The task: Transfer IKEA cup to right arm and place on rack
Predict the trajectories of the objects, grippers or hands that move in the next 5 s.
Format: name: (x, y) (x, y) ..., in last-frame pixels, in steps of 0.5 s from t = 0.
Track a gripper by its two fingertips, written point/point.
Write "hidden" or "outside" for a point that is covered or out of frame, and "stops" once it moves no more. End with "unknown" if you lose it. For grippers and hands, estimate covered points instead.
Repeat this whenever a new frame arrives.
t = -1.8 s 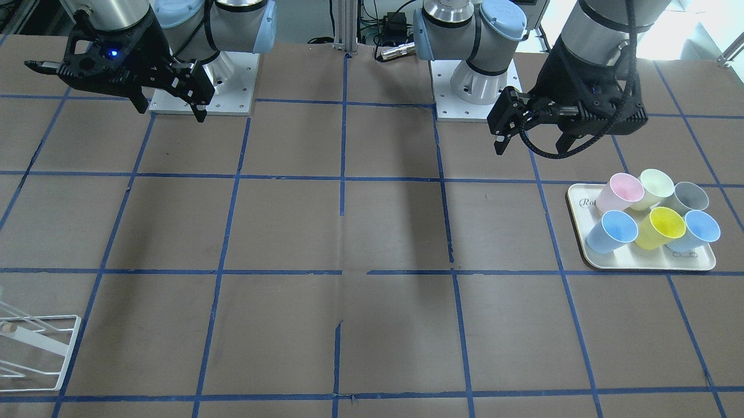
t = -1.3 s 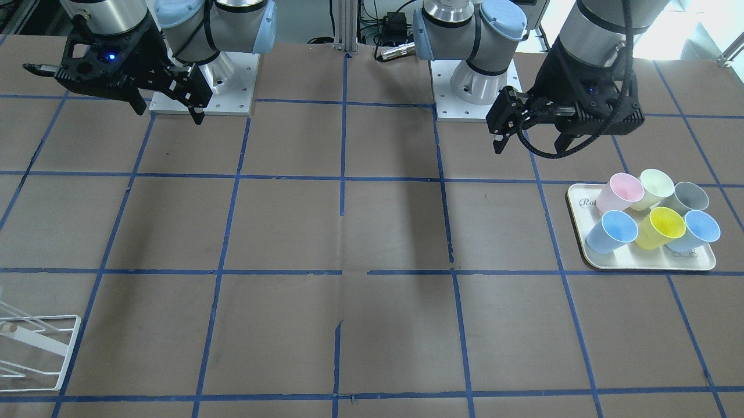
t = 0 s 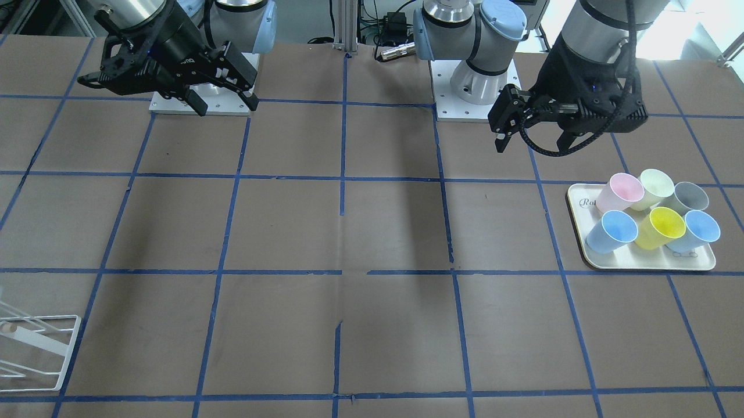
robot's left gripper: (556, 149)/(500, 149) (545, 152)/(489, 150) (544, 150)/(488, 149) (559, 152)/(502, 148) (591, 156)/(536, 150) (615, 158)/(561, 151) (640, 159)/(586, 151) (687, 166)/(637, 157) (730, 185)/(685, 176) outside/(716, 195) outside/(741, 218)
robot's right gripper: (256, 110)/(212, 115) (277, 99)/(241, 113) (270, 77)/(249, 107) (276, 62)/(266, 101) (280, 58)/(283, 104) (283, 62)/(287, 108) (302, 54)/(303, 100) (320, 48)/(318, 95) (319, 58)/(318, 103) (317, 81)/(316, 127) (316, 76)/(317, 126)

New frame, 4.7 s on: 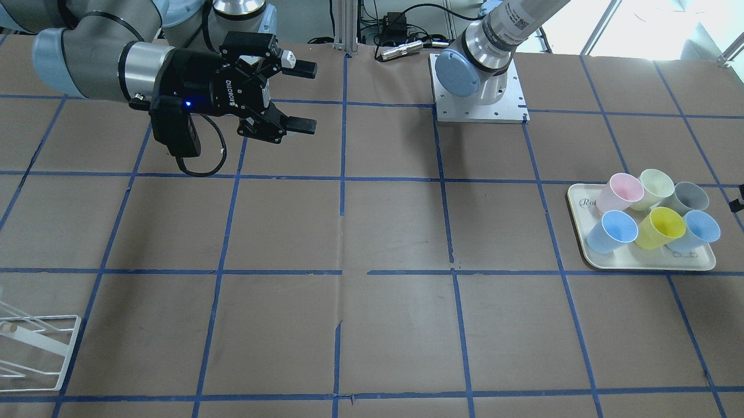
light blue cup: (695, 231) (695, 231) (695, 231) (695, 231) (695, 231) (700, 228) (707, 223) (715, 218) (679, 191) (628, 156) (543, 149)
robot's left gripper: outside/(729, 206) outside/(737, 224) outside/(715, 227) (736, 237)/(701, 223) (732, 239)/(699, 227) (715, 235)/(708, 233) (719, 233)/(718, 233) (735, 226)/(734, 226) (720, 209)/(719, 208) (644, 174)/(644, 173) (563, 156)/(563, 155)

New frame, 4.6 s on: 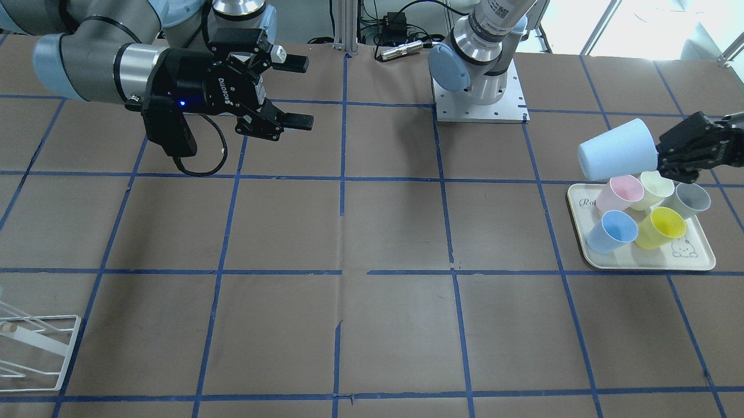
light blue cup: (618, 150) (526, 149) (448, 148) (414, 140) (395, 129) (386, 124) (383, 123) (379, 122) (382, 119) (385, 115) (376, 117)
robot's left gripper: (628, 166)/(628, 165) (544, 158)/(544, 157) (449, 164)/(449, 163) (421, 158)/(422, 156) (401, 148)/(401, 146) (392, 144)/(392, 142) (387, 142)/(387, 140) (387, 143)/(387, 141) (385, 141)/(385, 139) (385, 140)/(385, 138) (390, 158)/(392, 115)
robot's right gripper: (308, 72)/(314, 123) (310, 76)/(315, 124) (311, 82)/(317, 123) (313, 83)/(320, 121) (313, 98)/(320, 131) (332, 95)/(336, 126) (345, 98)/(347, 126) (348, 101)/(350, 126) (356, 113)/(356, 134) stops

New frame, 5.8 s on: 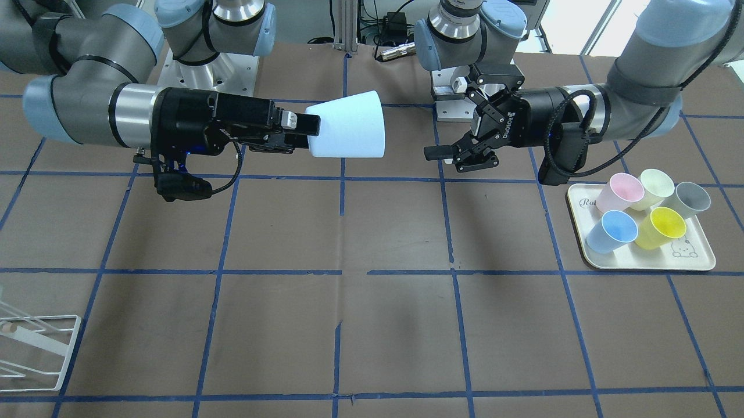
light blue cup: (346, 127) (321, 129) (271, 139) (204, 155) (134, 167) (81, 189) (44, 221) (8, 251) (5, 261) (2, 272) (3, 282)
robot's left gripper: (423, 152)/(429, 97) (435, 156)/(439, 102) (459, 168)/(447, 128) (480, 185)/(447, 162) (476, 182)/(429, 173) (518, 160)/(466, 165) (520, 163)/(466, 166) (523, 161)/(466, 157) (529, 157)/(472, 152) stops
robot's right gripper: (321, 128)/(327, 141) (294, 124)/(296, 137) (266, 141)/(251, 145) (212, 153)/(182, 154) (153, 157)/(117, 157) (84, 179)/(44, 181) (30, 221)/outside (12, 242)/outside (0, 262)/outside outside (5, 277)/outside

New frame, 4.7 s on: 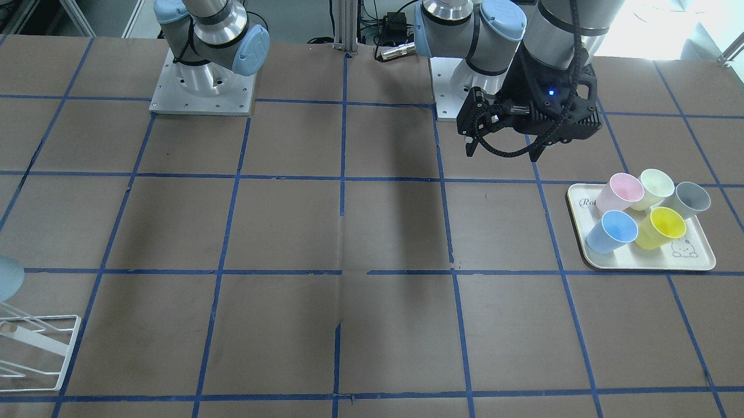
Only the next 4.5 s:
light blue cup: (1, 276) (5, 286) (10, 293) (16, 298) (22, 302) stops
robot's right gripper: (1, 270)/outside (9, 281)/outside (15, 289)/outside (21, 294)/outside (28, 296)/outside (27, 290)/outside (33, 216)/outside (98, 127)/(42, 130) (176, 103)/(124, 100) (204, 96)/(151, 93)

